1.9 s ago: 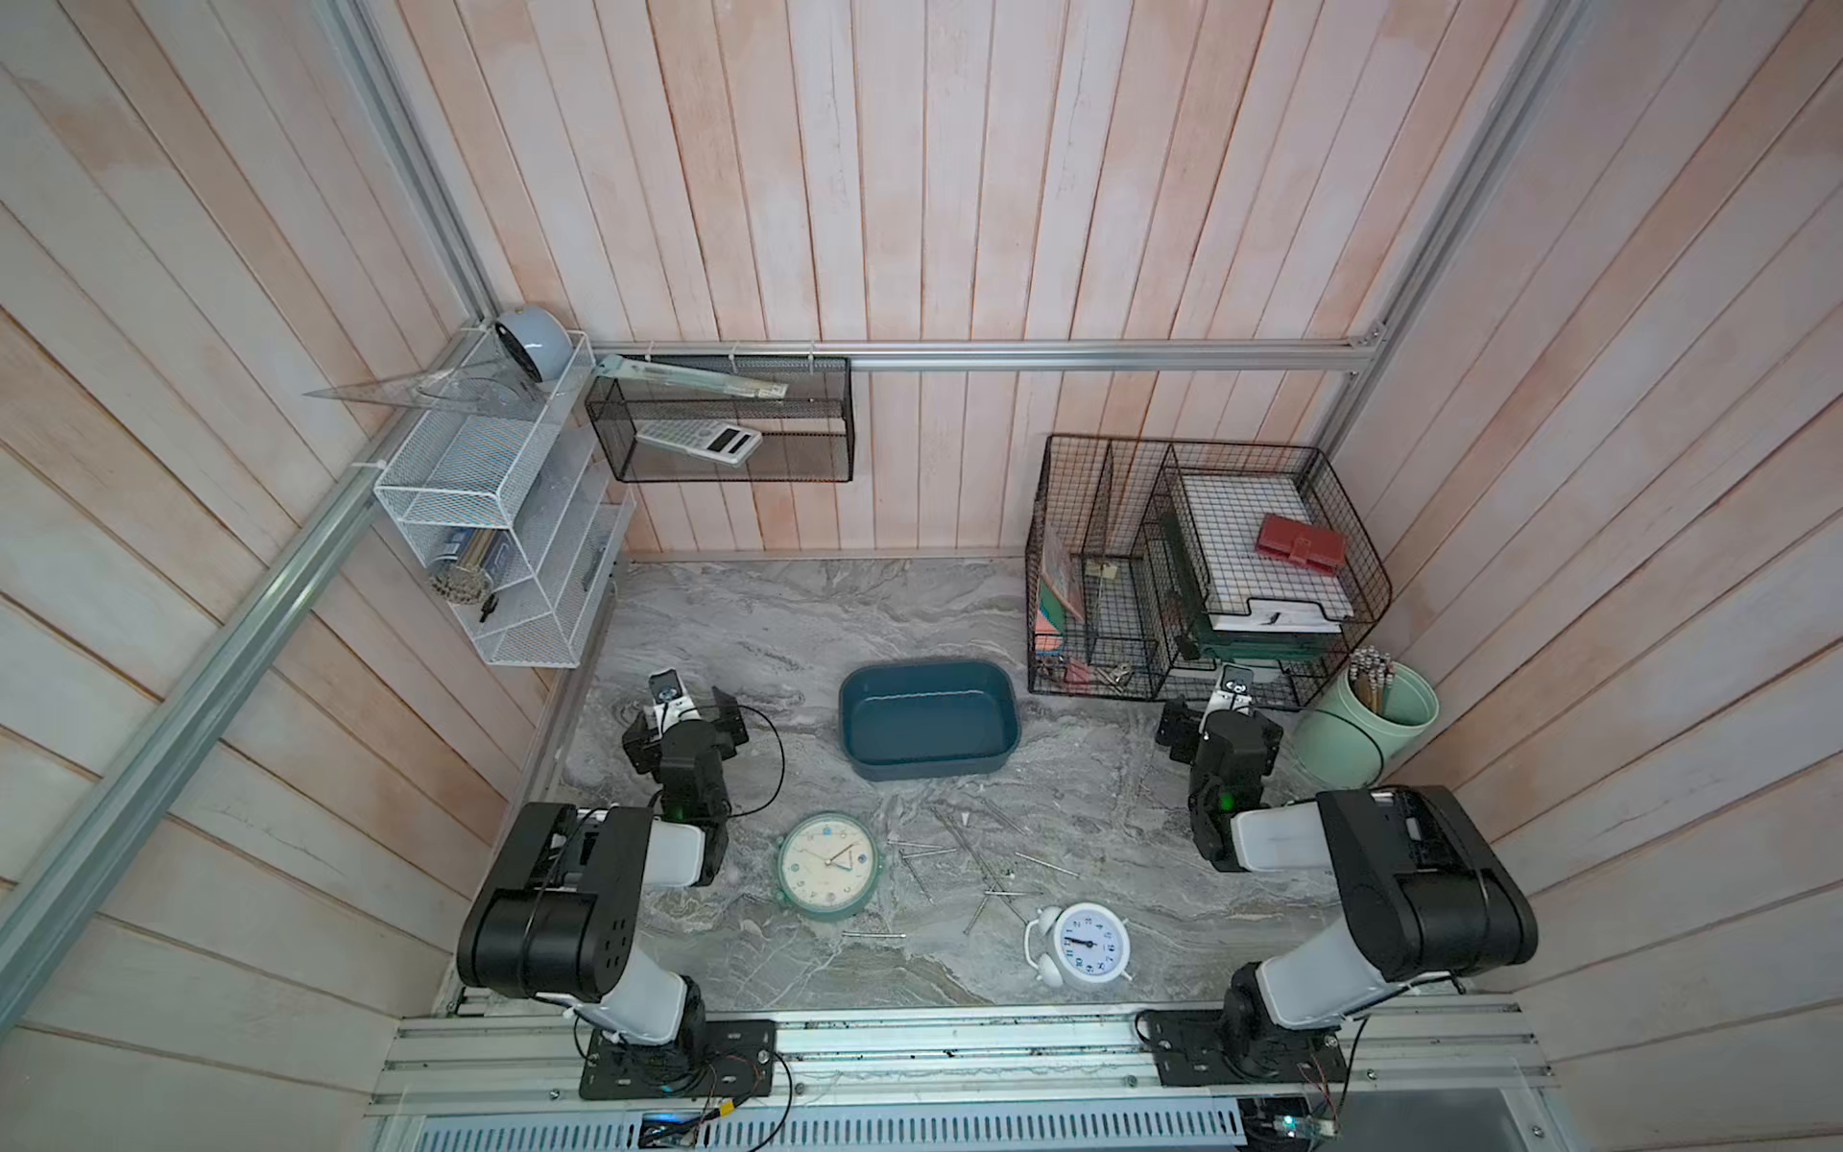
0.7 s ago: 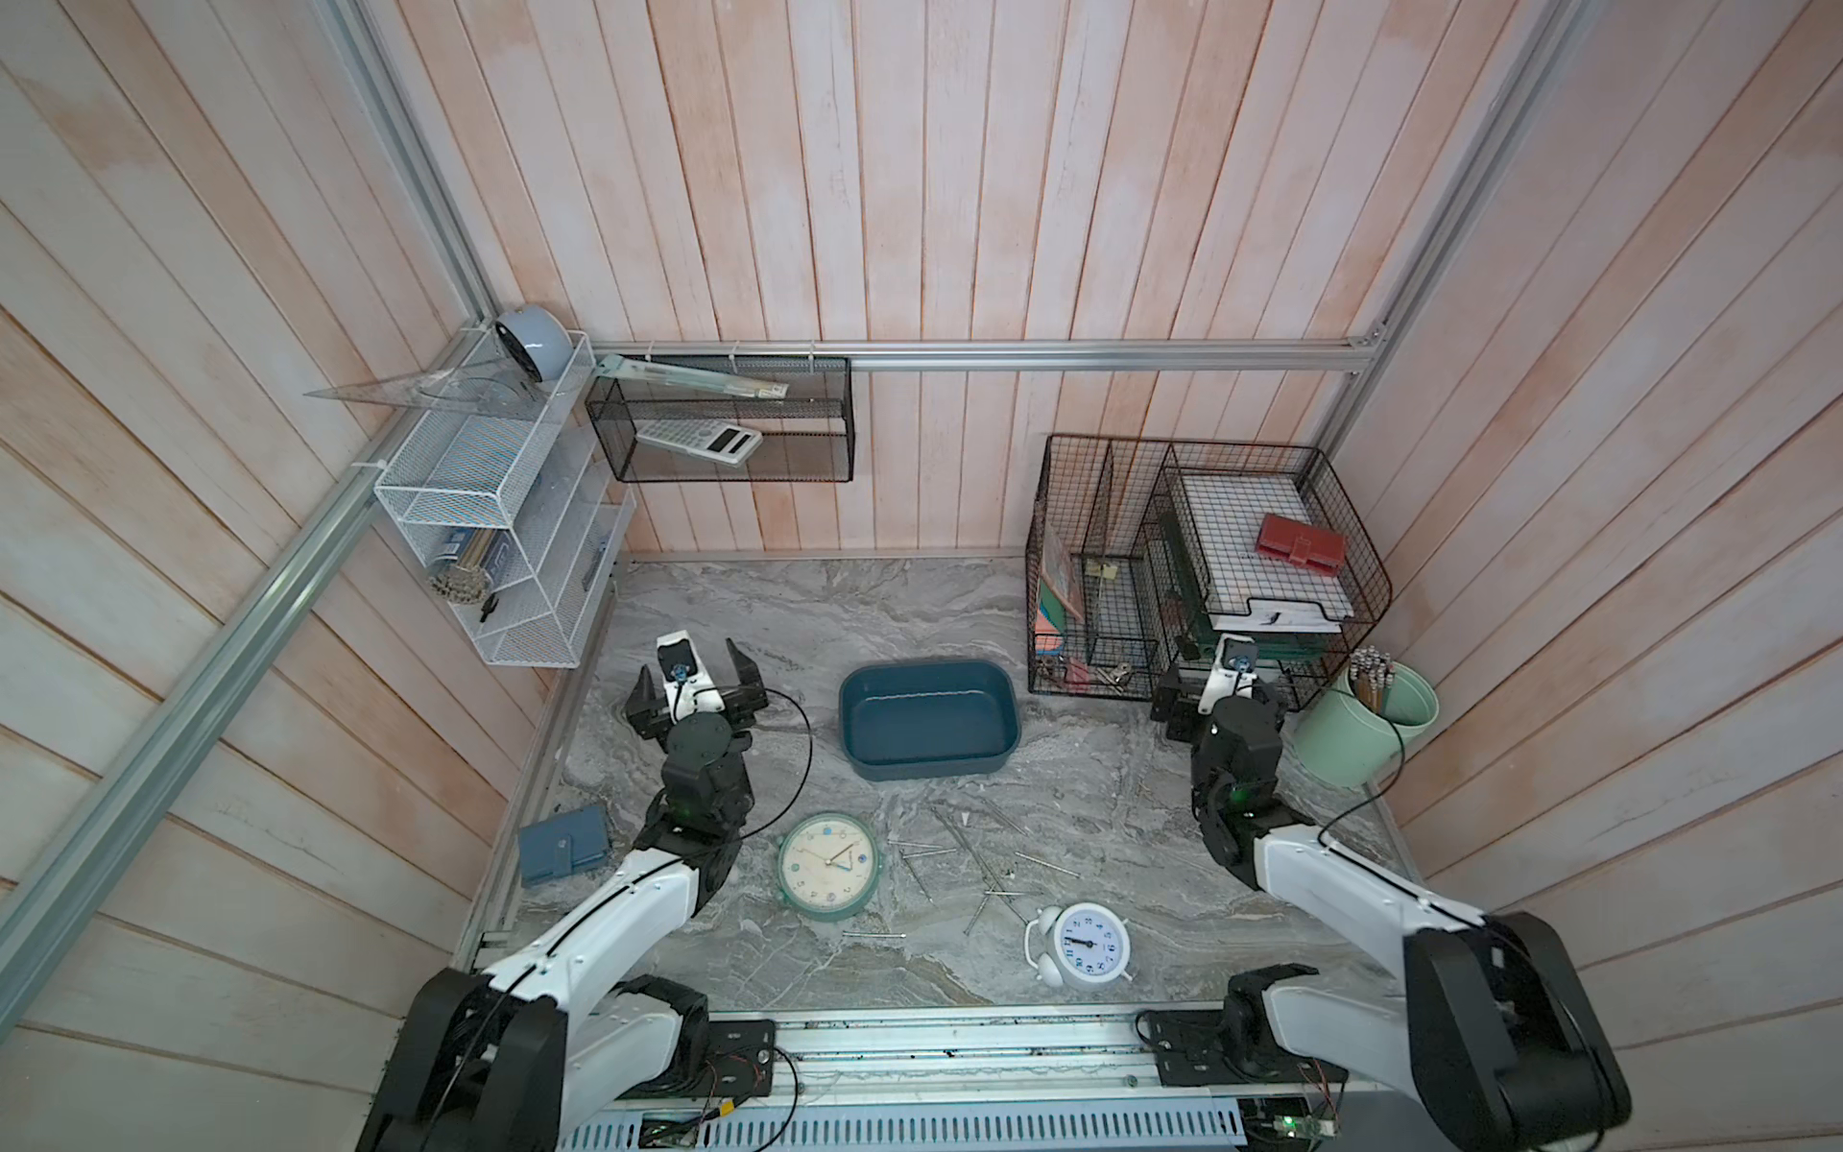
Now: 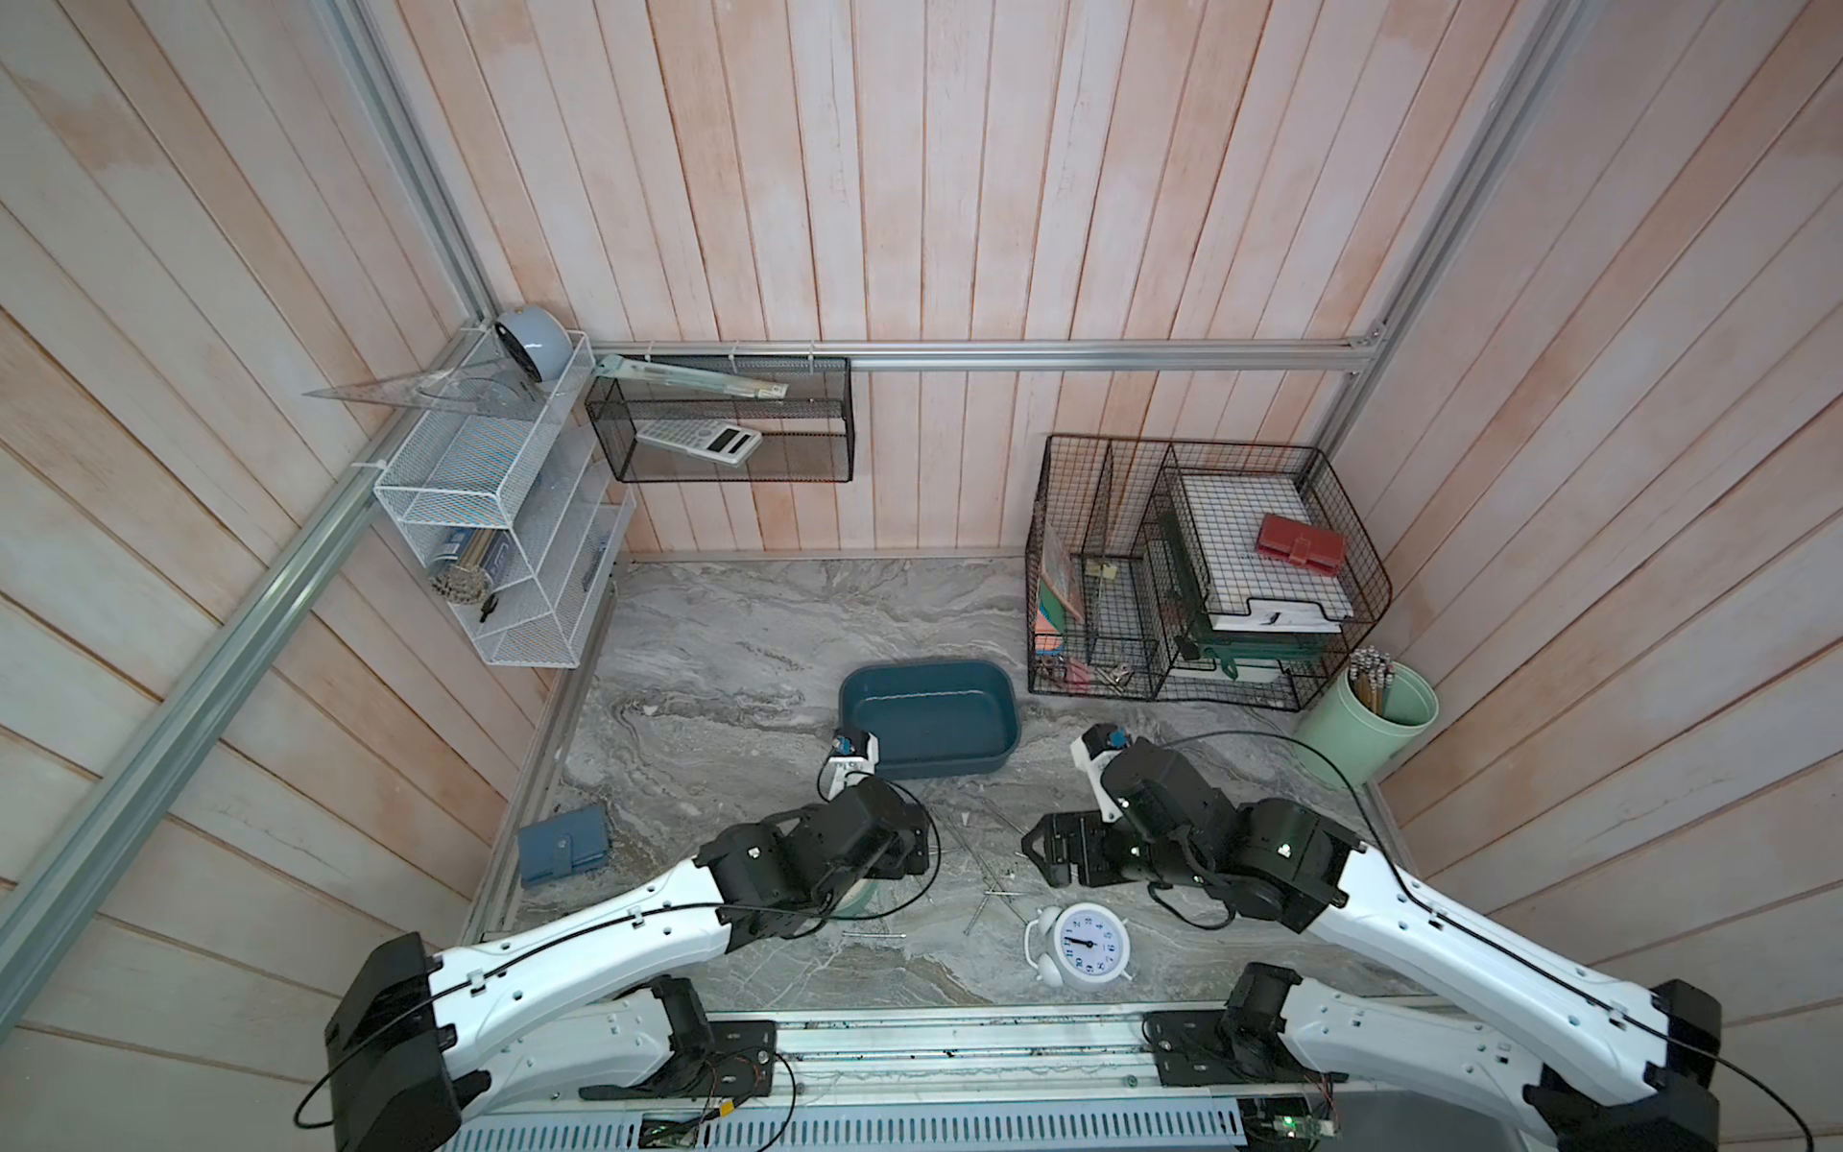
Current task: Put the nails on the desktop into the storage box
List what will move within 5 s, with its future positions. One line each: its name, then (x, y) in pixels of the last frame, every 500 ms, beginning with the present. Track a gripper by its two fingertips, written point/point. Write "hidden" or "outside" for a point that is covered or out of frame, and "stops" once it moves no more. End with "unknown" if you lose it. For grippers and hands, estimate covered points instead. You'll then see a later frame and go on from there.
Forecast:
green round clock: (826, 864) (826, 864) (818, 863) (778, 858) (738, 857) (714, 858) stops
white alarm clock: (1080, 945) (1080, 945) (1087, 938) (1124, 902) (1160, 867) (1181, 847) stops
robot's left gripper: (855, 818)/(926, 819) (883, 868)/(933, 862) (882, 884)/(929, 876) (846, 858)/(891, 844) (804, 831)/(846, 810) (796, 797)/(859, 770) (820, 740)/(886, 722) stops
robot's right gripper: (1025, 843)/(1090, 837) (1001, 935)/(1016, 938) (1022, 967)/(1032, 970) (1079, 963)/(1093, 967) (1125, 888)/(1141, 896) (1105, 790)/(1138, 800) (1032, 781)/(1063, 770) (1010, 813)/(1033, 796) (1011, 831)/(1032, 814) (1007, 829)/(1025, 815) (1002, 826)/(1013, 817)

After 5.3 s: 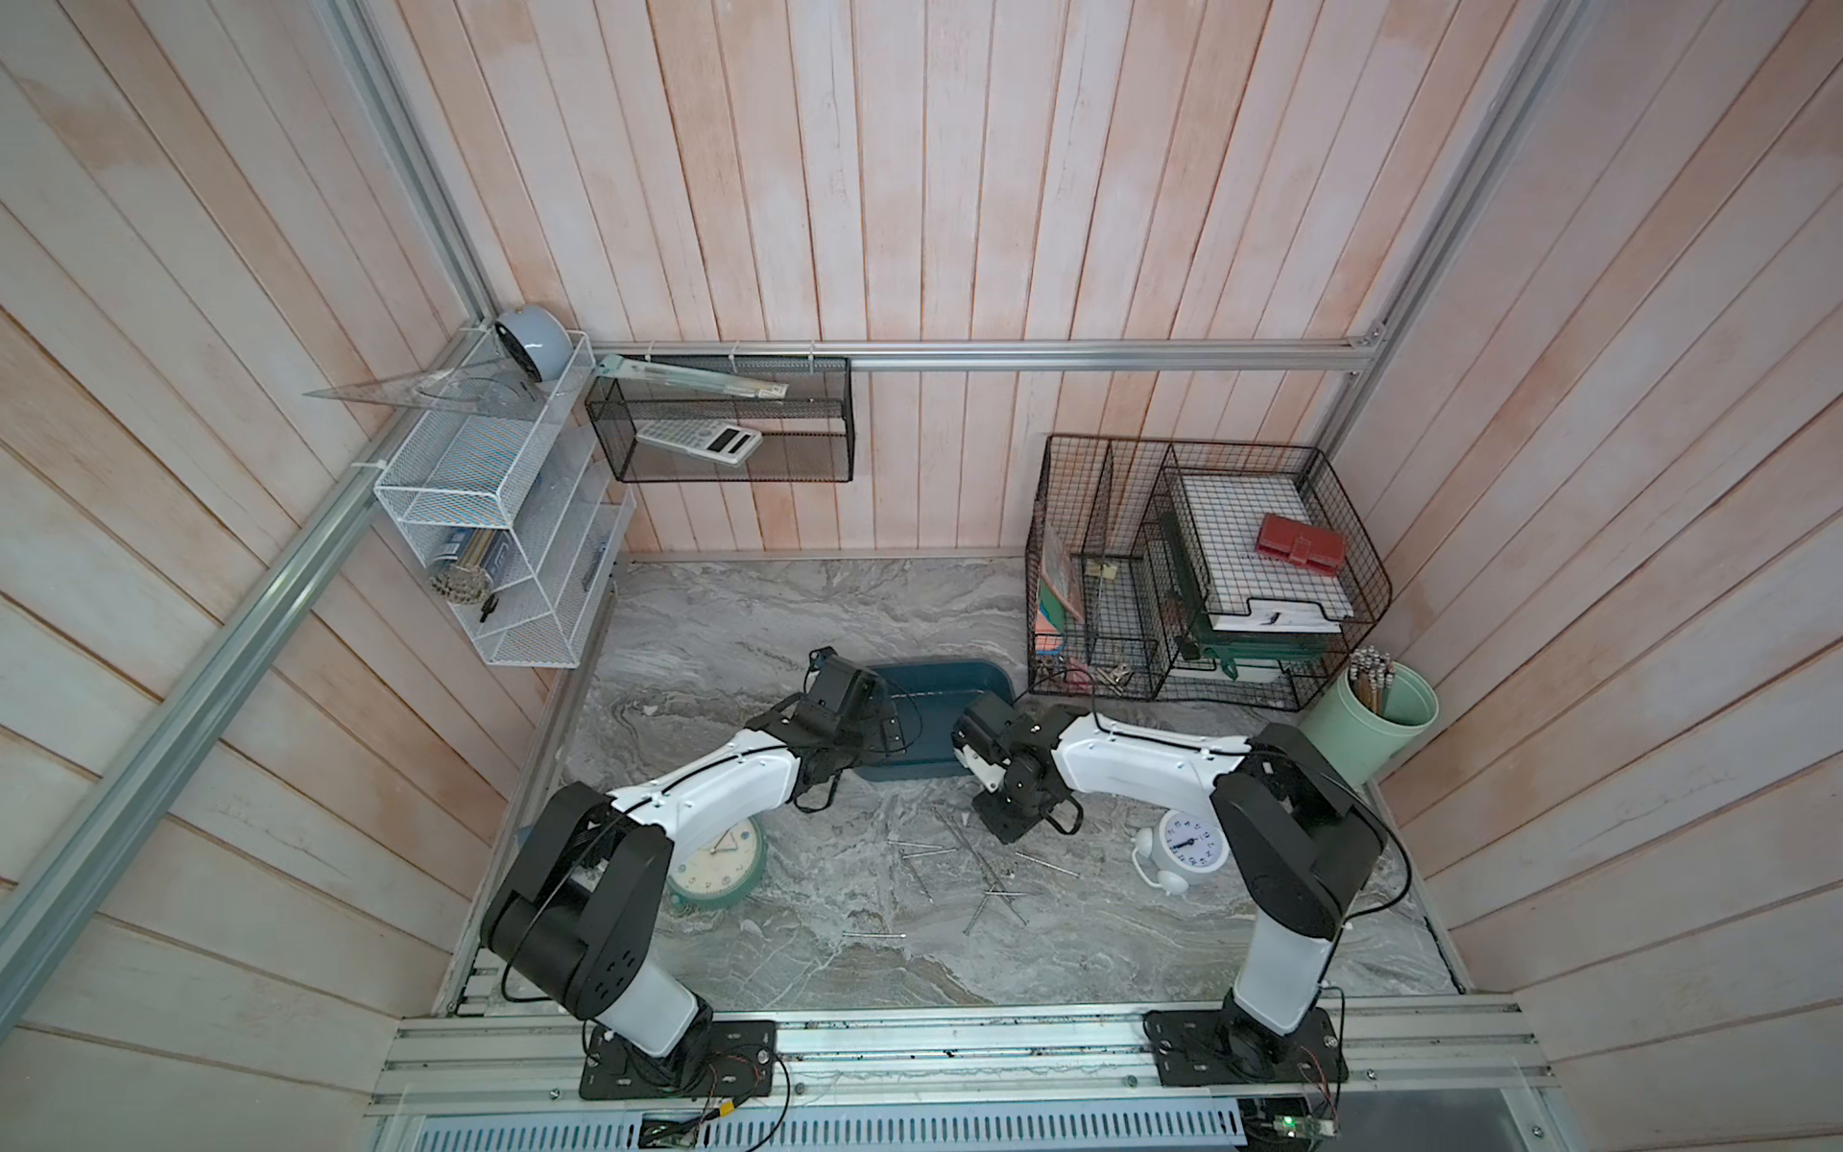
teal storage box: (927, 717) (936, 717) (940, 710) (934, 693) (924, 680) (923, 683) (932, 699) stops
steel nail: (994, 827) (994, 827) (994, 827) (994, 827) (994, 827) (999, 805) (993, 730) (970, 700) (957, 721) stops
robot's left gripper: (830, 745)/(895, 729) (852, 743)/(885, 735) (858, 723)/(866, 721) (854, 699)/(858, 698) (842, 689)/(846, 688) (842, 690)/(846, 689) (848, 701)/(851, 700) (863, 725)/(866, 724) stops
robot's right gripper: (1002, 826)/(1011, 818) (1003, 828)/(1019, 816) (1003, 820)/(1020, 807) (1005, 824)/(1022, 811) (1004, 826)/(1016, 817) (1007, 822)/(1008, 821) (999, 707)/(1001, 706) (958, 718)/(959, 718) (954, 722)/(989, 720) (1035, 816)/(1068, 798) (1034, 867)/(1056, 844)

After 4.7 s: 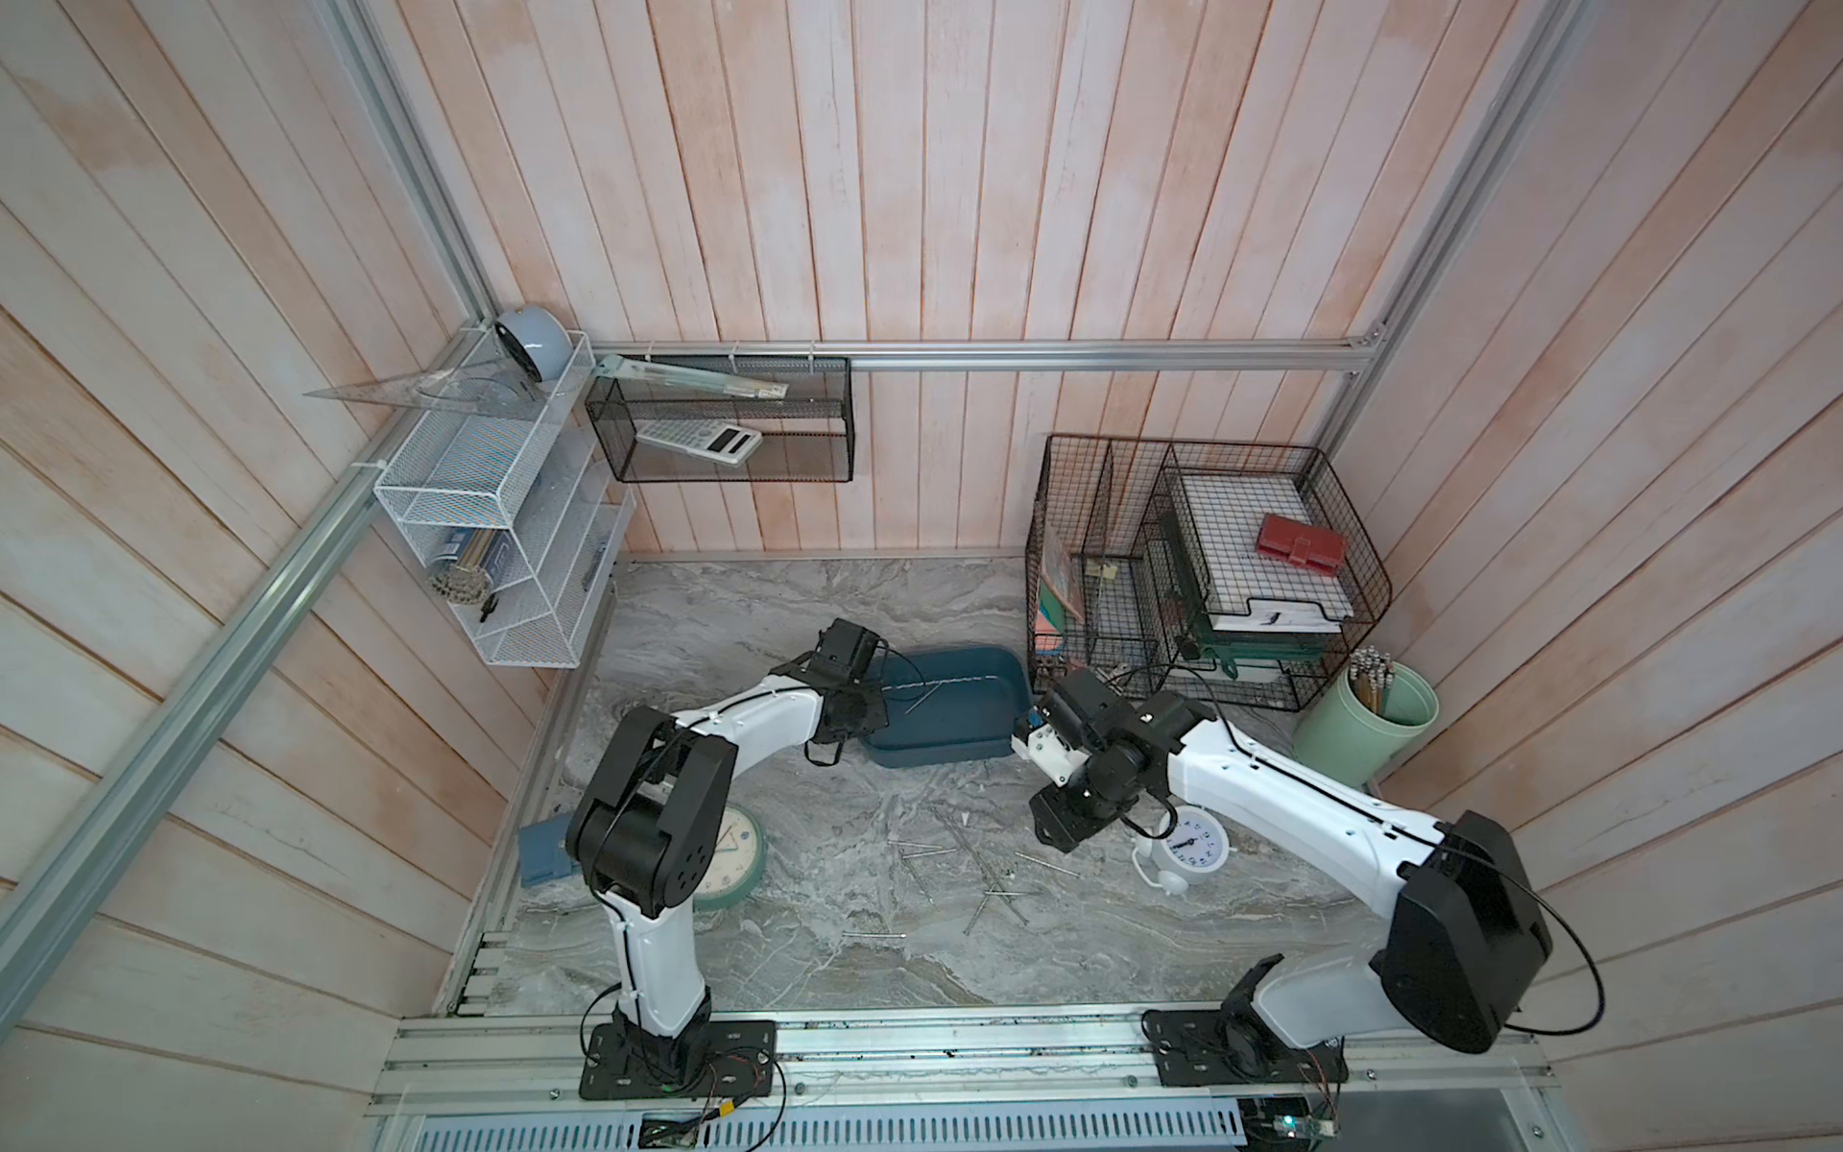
teal storage box: (945, 706) (942, 700) (942, 700) (942, 700) (942, 700) (942, 700) (943, 706) (939, 717) (916, 717) (904, 715) (896, 714)
steel nail: (956, 714) (953, 708) (953, 708) (953, 708) (953, 708) (953, 708) (955, 715) (950, 726) (928, 726) (916, 724) (908, 723)
steel nail: (1017, 861) (1017, 861) (1017, 861) (1017, 861) (1013, 832) (1005, 757) (974, 673) (959, 714) (934, 717) hidden hidden
robot's left gripper: (862, 718)/(865, 717) (861, 715)/(865, 714) (862, 714)/(865, 713) (862, 714)/(865, 713) (862, 714)/(865, 713) (863, 715)/(866, 713) (864, 716)/(867, 715) (852, 727)/(856, 726) (834, 733)/(838, 732) (816, 732)/(820, 731) (811, 732)/(815, 731)
robot's right gripper: (1040, 838)/(1071, 818) (1033, 872)/(1054, 849) (1034, 876)/(1051, 856) (1042, 868)/(1048, 860) (1042, 856)/(1043, 854) (1012, 741)/(1013, 740) (963, 677)/(964, 677) (954, 717)/(978, 708) (977, 729)/(1004, 718) (964, 824)/(983, 811) (958, 839)/(976, 824)

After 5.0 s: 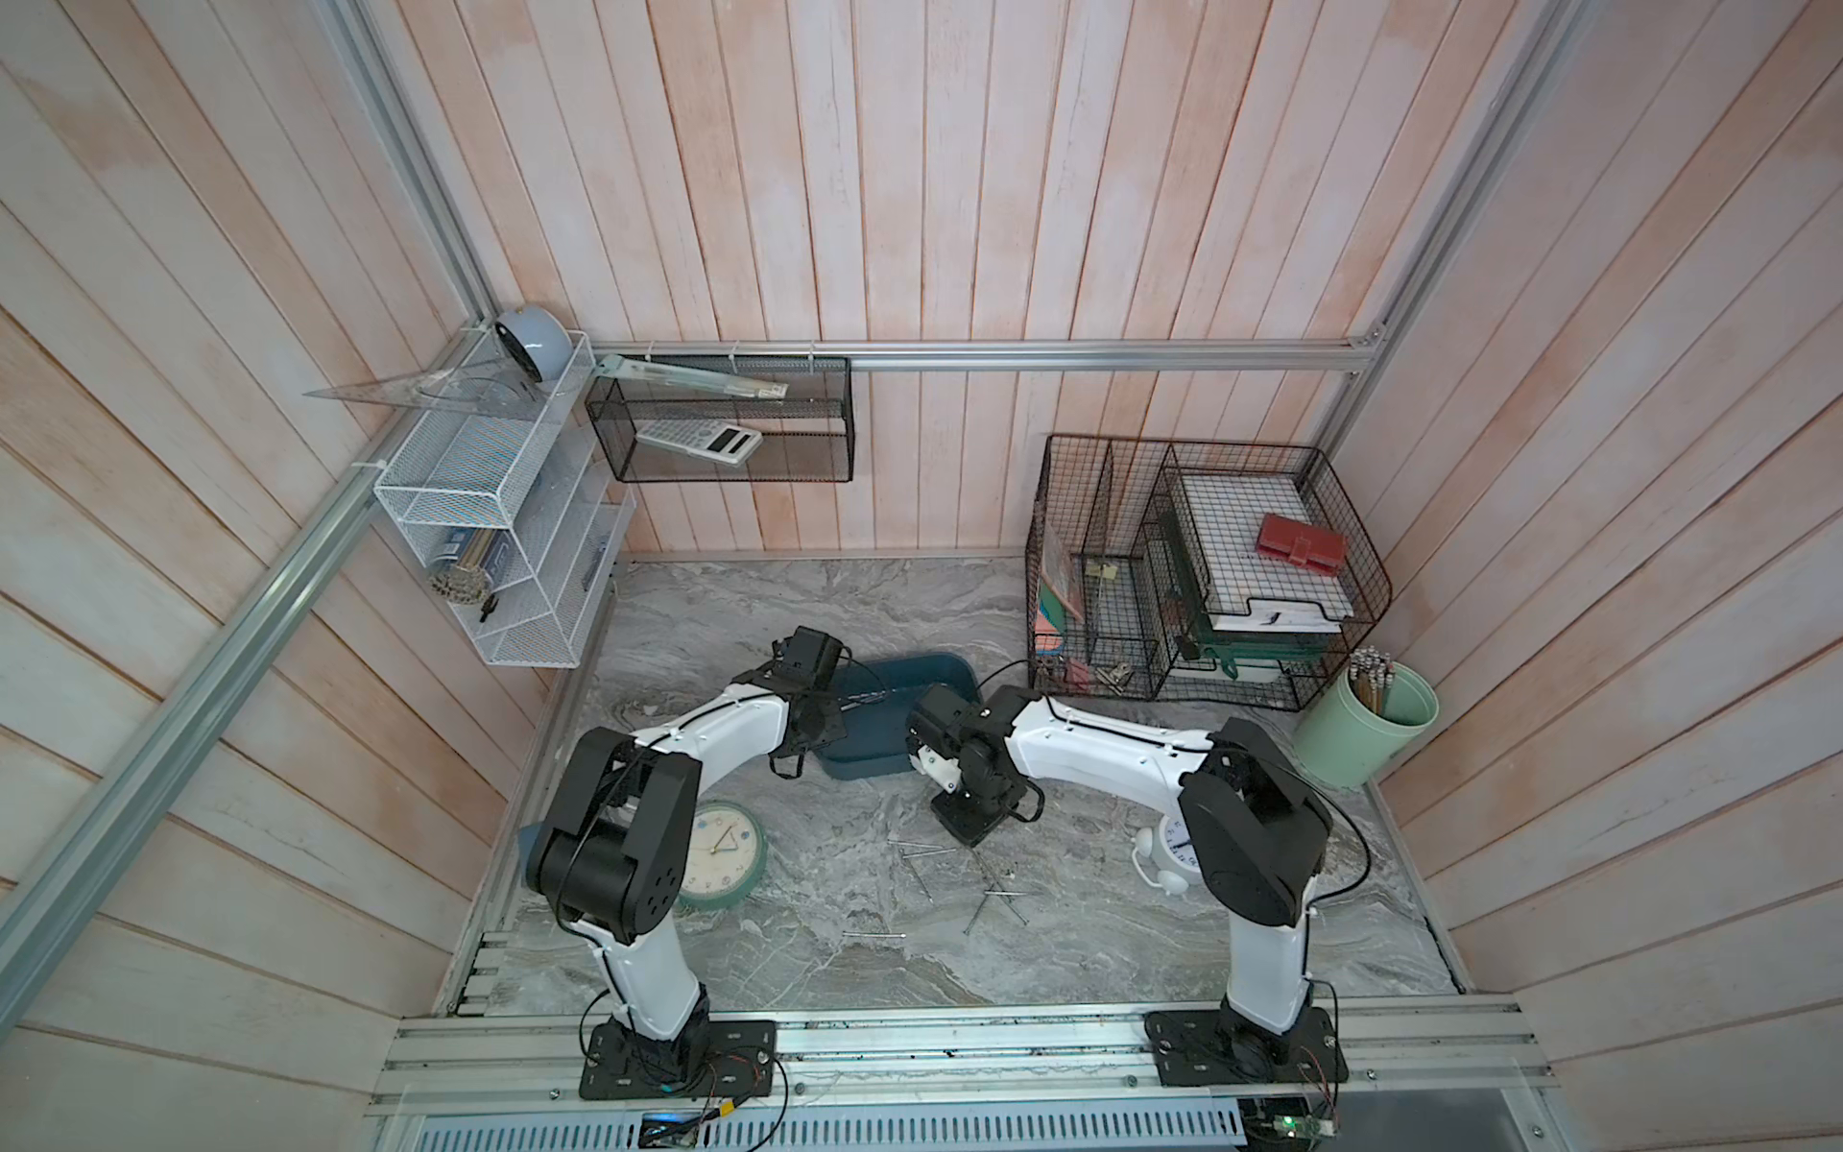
steel nail: (953, 832) (953, 832) (953, 832) (953, 832) (953, 832) (953, 832) (953, 832) (953, 832) (953, 832) (953, 807) (925, 696)
robot's right gripper: (959, 839)/(977, 824) (958, 836)/(974, 821) (956, 833)/(973, 818) (958, 832)/(974, 818) (960, 831)/(976, 817) (965, 828)/(981, 814) (960, 834)/(977, 820) (958, 838)/(974, 824) (963, 836)/(965, 834) (964, 813)/(966, 811) (918, 669)/(920, 667)

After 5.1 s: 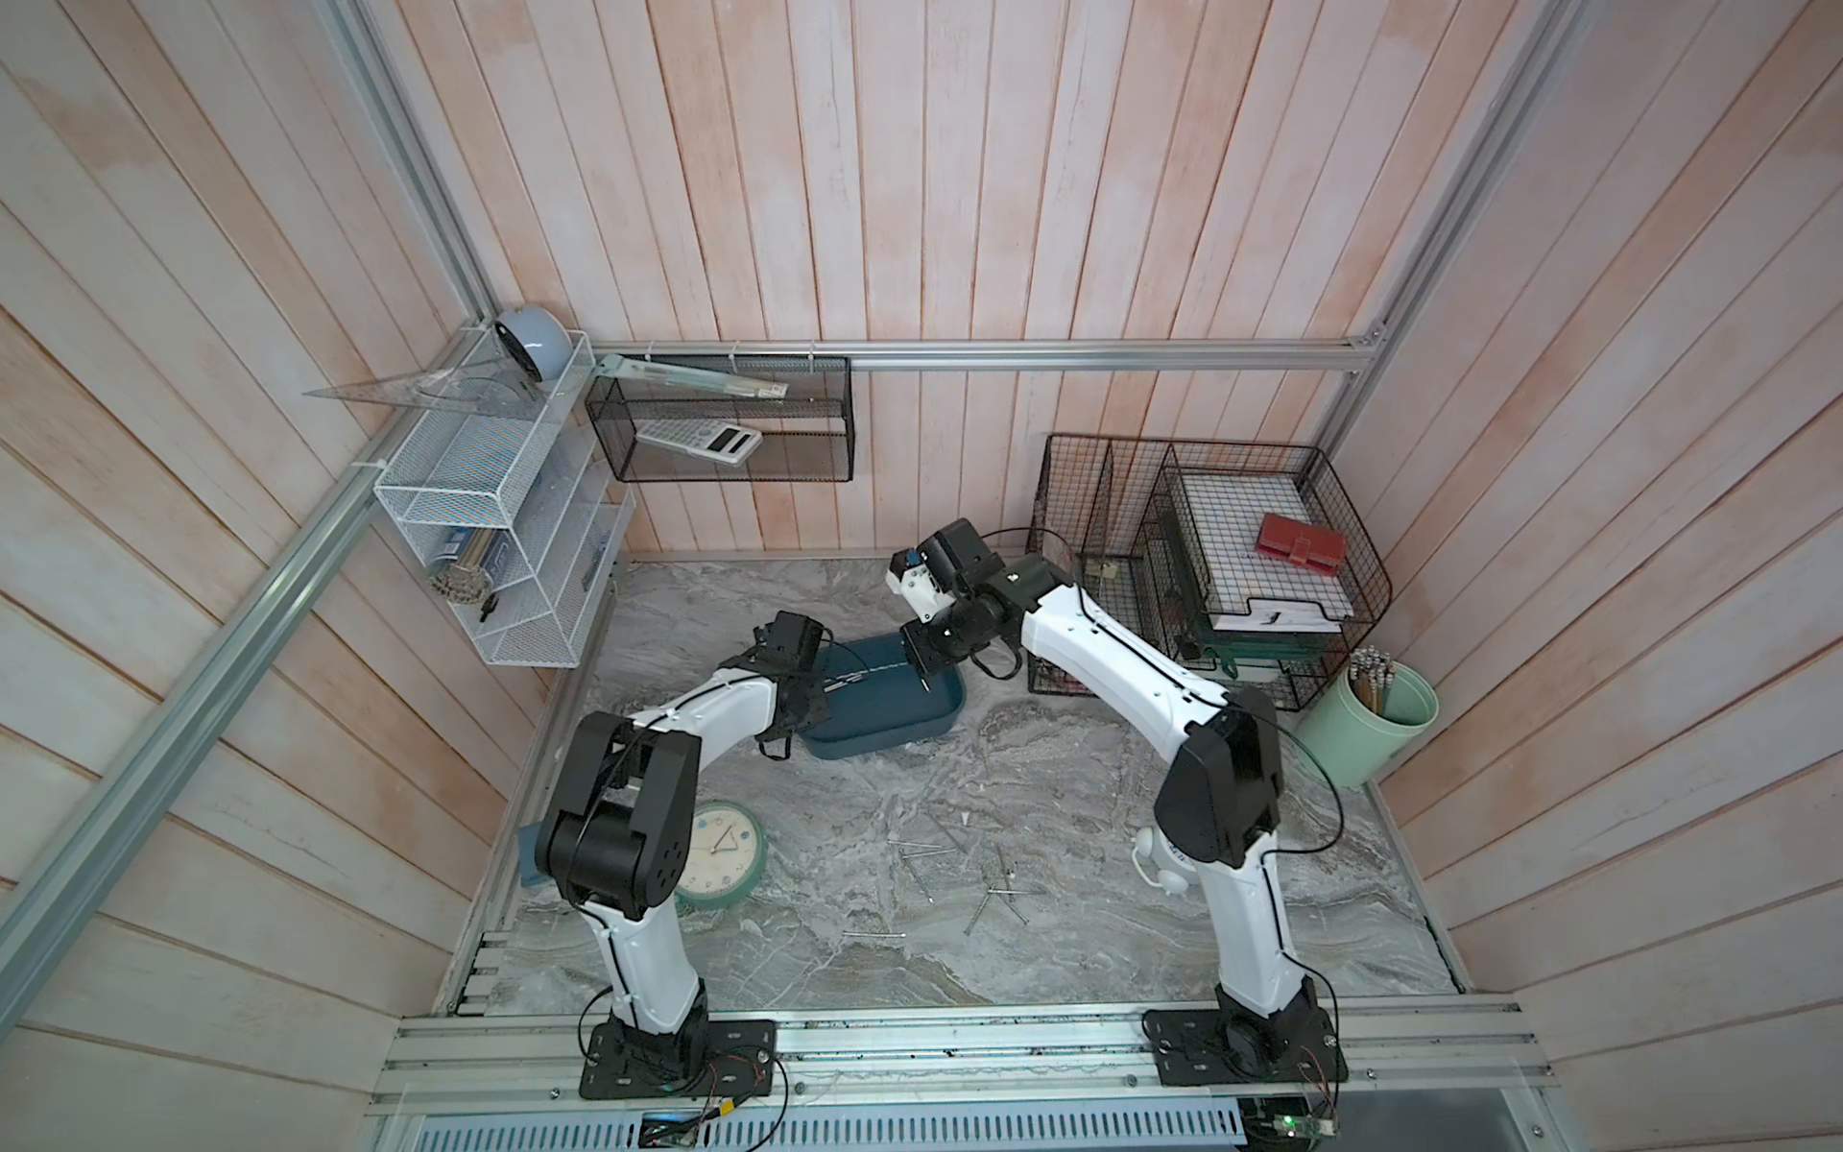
steel nail: (919, 671) (896, 697) (887, 714) stops
steel nail: (930, 824) (930, 824) (930, 824) (930, 824) (930, 824) (930, 824) (927, 797) (917, 699) (891, 698) (875, 720) (875, 720)
robot's right gripper: (907, 660)/(909, 659) (890, 695)/(915, 685) (936, 773)/(959, 761) (934, 838)/(955, 821) (932, 835)/(951, 818) (938, 826)/(946, 819) (946, 817)/(947, 816) (914, 695)/(915, 694) (883, 697)/(901, 690) (971, 741)/(996, 732) (988, 848)/(1014, 841)

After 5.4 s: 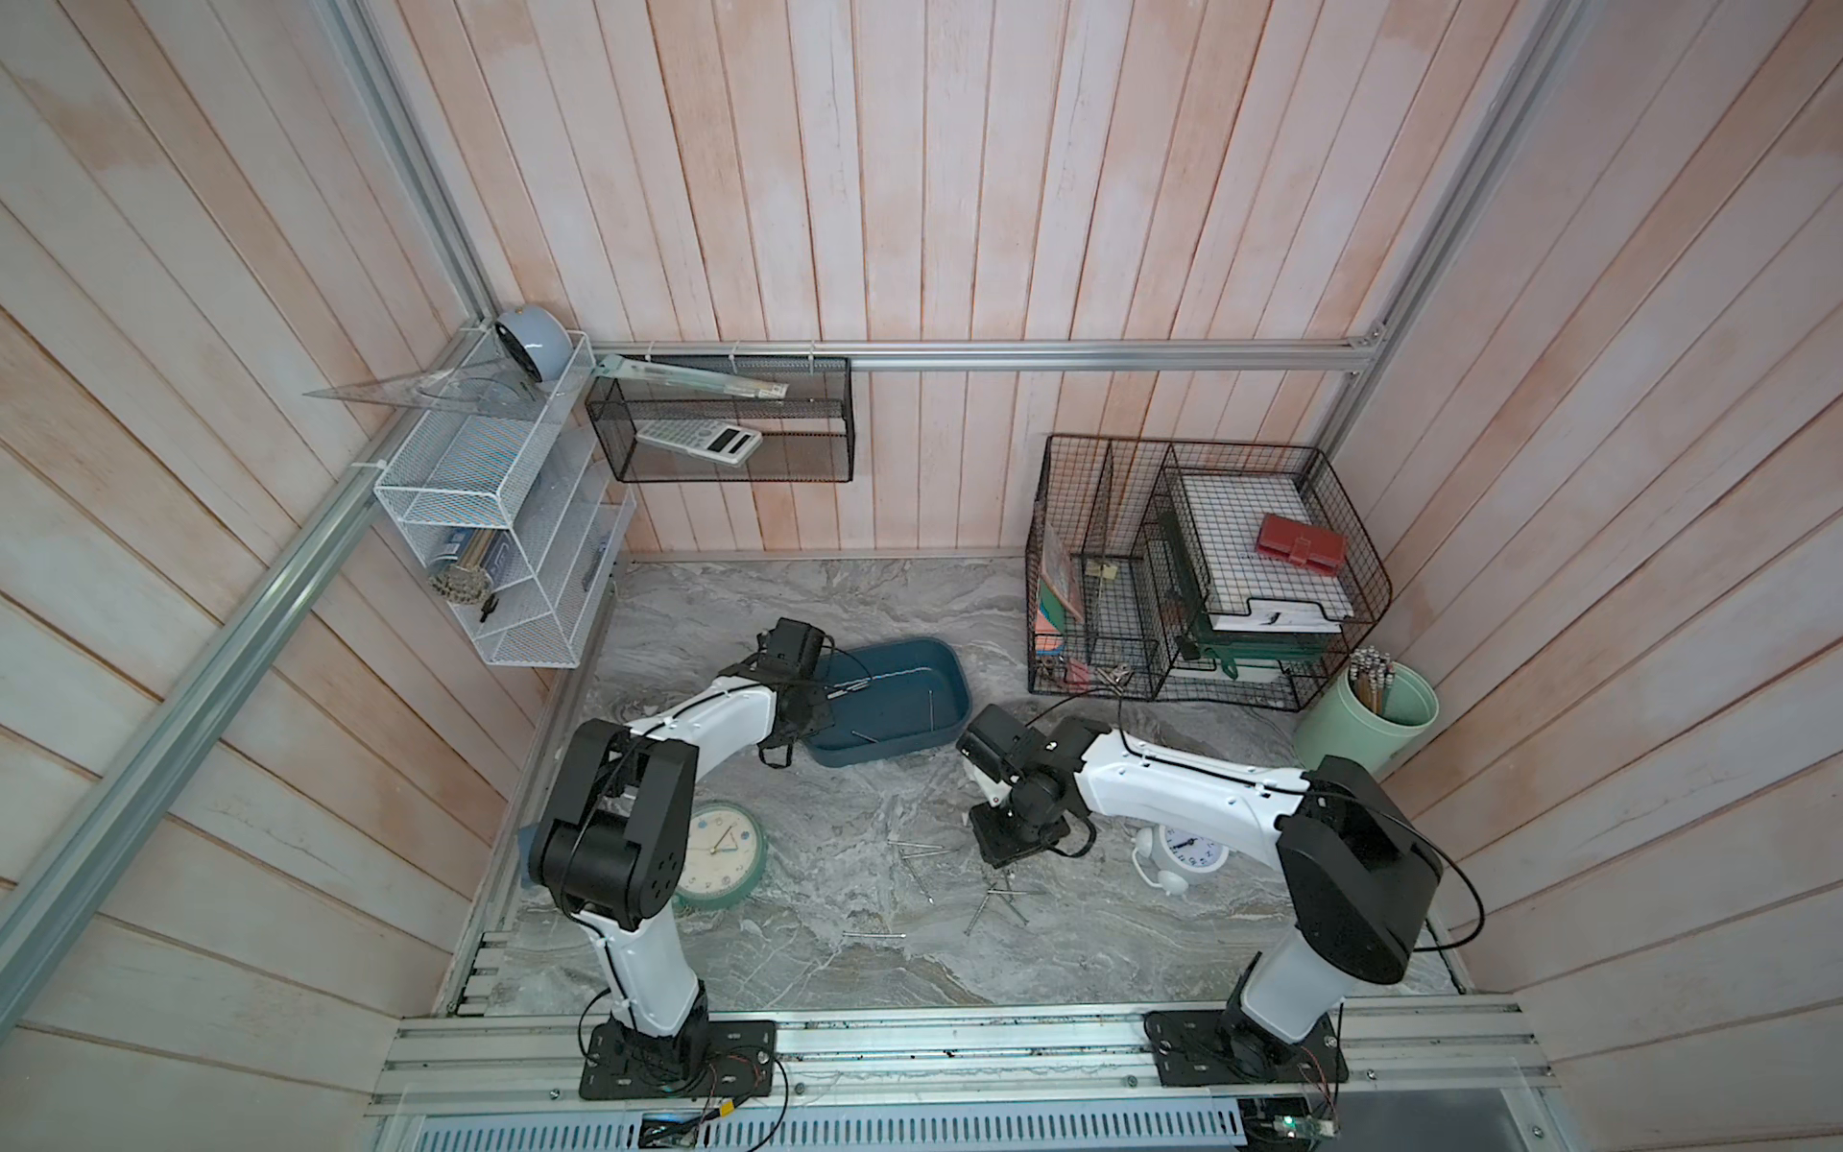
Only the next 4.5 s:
steel nail: (999, 887) (999, 887) (999, 887) (999, 887) (981, 836) (953, 736) (909, 710) (878, 719) stops
robot's right gripper: (984, 856)/(1009, 847) (992, 865)/(1013, 858) (1003, 872)/(1014, 868) (1010, 866)/(1013, 865) (982, 792)/(984, 791) (965, 726)/(967, 725) (907, 687)/(910, 687) (927, 697)/(954, 699) (964, 804)/(992, 806) (965, 830)/(989, 829)

